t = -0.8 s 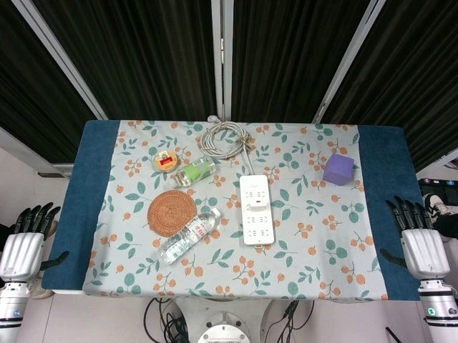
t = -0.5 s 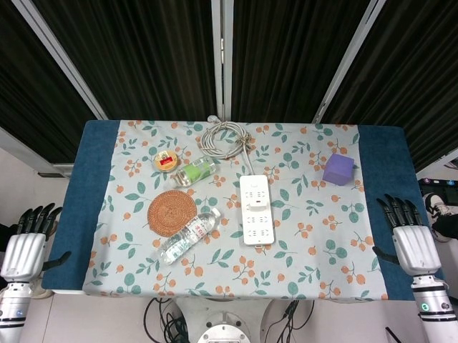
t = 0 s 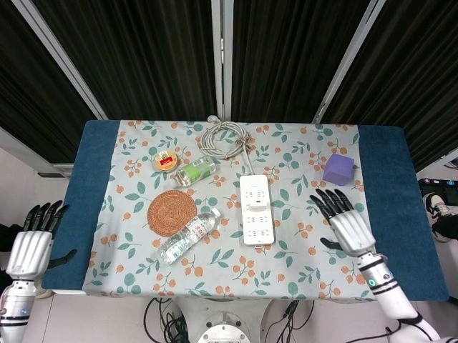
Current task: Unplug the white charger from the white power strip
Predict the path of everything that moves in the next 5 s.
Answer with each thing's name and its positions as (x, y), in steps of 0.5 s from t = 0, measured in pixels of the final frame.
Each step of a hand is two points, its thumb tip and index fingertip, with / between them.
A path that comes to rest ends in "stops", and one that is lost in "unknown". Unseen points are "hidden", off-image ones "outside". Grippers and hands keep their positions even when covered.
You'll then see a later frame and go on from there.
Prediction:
white charger: (257, 206) (256, 206) (252, 206) (244, 206) stops
white power strip: (256, 210) (255, 210) (251, 210) (243, 210) stops
left robot hand: (77, 250)/(69, 205) (77, 251)/(70, 206) (78, 251)/(72, 206) (91, 249)/(90, 207) (157, 254)/(172, 226) (211, 262)/(233, 244) (227, 261)/(250, 244) (228, 260)/(250, 243) (228, 259)/(250, 241) (228, 257)/(250, 239) (228, 255)/(250, 237)
right robot hand: (321, 239)/(310, 196) (291, 236)/(277, 197) (266, 234)/(250, 198) (261, 233)/(244, 195) (274, 219)/(254, 180) (272, 212)/(244, 178) (263, 213)/(232, 186) (258, 215)/(229, 192) (255, 213)/(229, 195) stops

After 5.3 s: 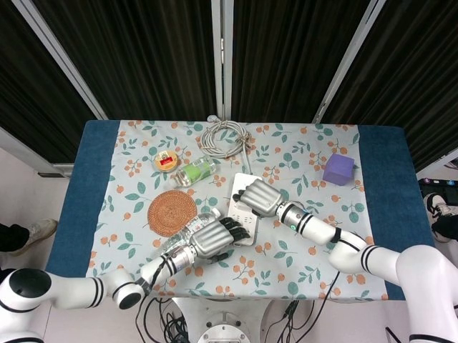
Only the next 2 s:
white charger: (244, 205) (246, 204) (247, 204) (244, 200) (267, 195)
left robot hand: (228, 254)/(250, 236) (229, 253)/(251, 233) (229, 252)/(251, 233) (228, 253)/(250, 233) (224, 247)/(245, 225)
right robot hand: (253, 212)/(233, 199) (255, 211)/(237, 199) (255, 211)/(239, 198) (251, 206)/(235, 193) (271, 205)/(257, 190)

